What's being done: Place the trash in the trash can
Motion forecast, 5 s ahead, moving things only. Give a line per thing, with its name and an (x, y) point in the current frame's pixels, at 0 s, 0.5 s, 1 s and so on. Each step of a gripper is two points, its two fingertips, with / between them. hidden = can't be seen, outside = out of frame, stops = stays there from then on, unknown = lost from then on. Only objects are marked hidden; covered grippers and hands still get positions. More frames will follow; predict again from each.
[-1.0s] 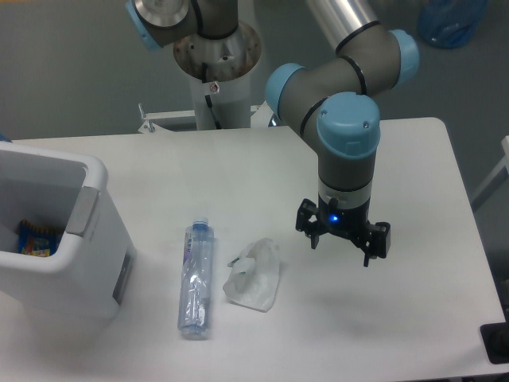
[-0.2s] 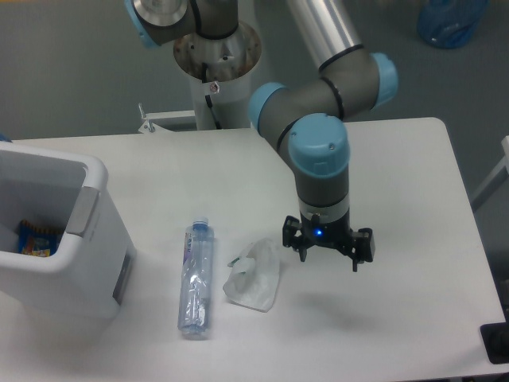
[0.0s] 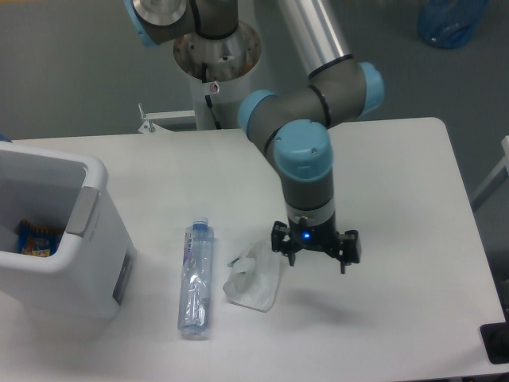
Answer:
crumpled white plastic wrapper: (254, 275) (254, 275) (254, 278) (263, 290) (253, 290) (203, 270) (95, 225) (38, 220) (45, 236) (49, 240) (49, 240)
gripper: (346, 270)/(299, 264) (295, 263)/(253, 252) (272, 270)/(241, 256) (255, 276)/(255, 276) (248, 273)/(248, 273) (197, 251)/(197, 251) (82, 197)/(82, 197) (39, 193)/outside (36, 196)/outside (203, 265)/(147, 244) (249, 303)/(199, 294)

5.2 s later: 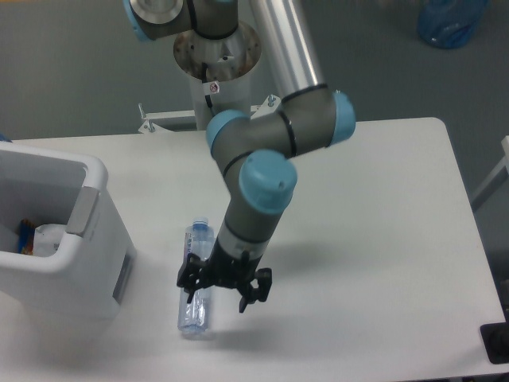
clear plastic bottle: (196, 279) (196, 279) (196, 279) (196, 279) (188, 285) (179, 290) (128, 266) (56, 226) (24, 204) (34, 225) (6, 239)
gripper: (241, 308)/(193, 299) (227, 316)/(181, 309) (219, 326)/(174, 321) (205, 327)/(190, 326) (208, 332)/(193, 331) (203, 325)/(185, 321) (141, 315)/(118, 305) (49, 245)/(25, 229) outside outside (113, 266)/(53, 221)

